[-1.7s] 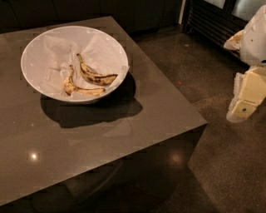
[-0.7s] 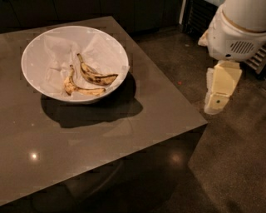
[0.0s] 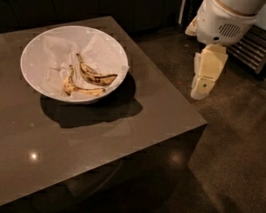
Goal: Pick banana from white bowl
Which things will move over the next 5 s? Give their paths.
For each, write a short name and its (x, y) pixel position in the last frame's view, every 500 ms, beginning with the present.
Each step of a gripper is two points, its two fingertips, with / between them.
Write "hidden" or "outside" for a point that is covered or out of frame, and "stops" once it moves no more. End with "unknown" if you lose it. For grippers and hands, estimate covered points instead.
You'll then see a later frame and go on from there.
robot gripper with yellow fingers: (198, 97)/(187, 32) (179, 86)/(165, 24) (166, 80)/(154, 18) (153, 74)/(146, 14) (138, 69)/(133, 11) (124, 64)/(120, 10) (109, 60)/(107, 10) (100, 58)/(100, 10) (98, 62)/(98, 16) (94, 70)/(95, 26) (92, 76)/(93, 35)

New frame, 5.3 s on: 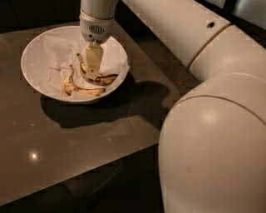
brown-spotted ripe banana: (95, 75) (95, 75) (95, 75) (95, 75) (95, 75) (95, 75) (95, 75) (95, 75) (93, 75) (91, 76) (89, 76)
robot gripper with yellow fingers: (92, 79)/(93, 40) (92, 78)/(93, 46) (93, 77)/(94, 51) (93, 77)/(94, 56) (93, 79)/(93, 57) (95, 80)/(95, 59) (96, 82)/(96, 60) (97, 82)/(98, 62) (97, 83)/(97, 67) (96, 85)/(96, 71) (95, 85)/(95, 73)

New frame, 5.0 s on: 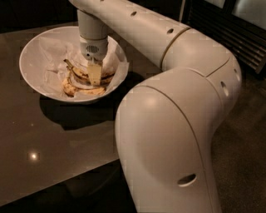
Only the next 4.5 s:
brown-spotted ripe banana: (89, 76) (88, 75) (86, 72) (84, 70) (84, 70) (86, 71) (93, 77) (93, 81) (103, 92) (120, 112)
robot gripper with yellow fingers: (95, 85)/(95, 73) (95, 84)/(94, 72) (94, 80)/(94, 70) (92, 78)/(93, 68) (92, 79)/(93, 68) (95, 81)/(96, 70) (103, 88)/(104, 76) (103, 94)/(105, 81) (112, 107)/(114, 92) (126, 127)/(129, 111)

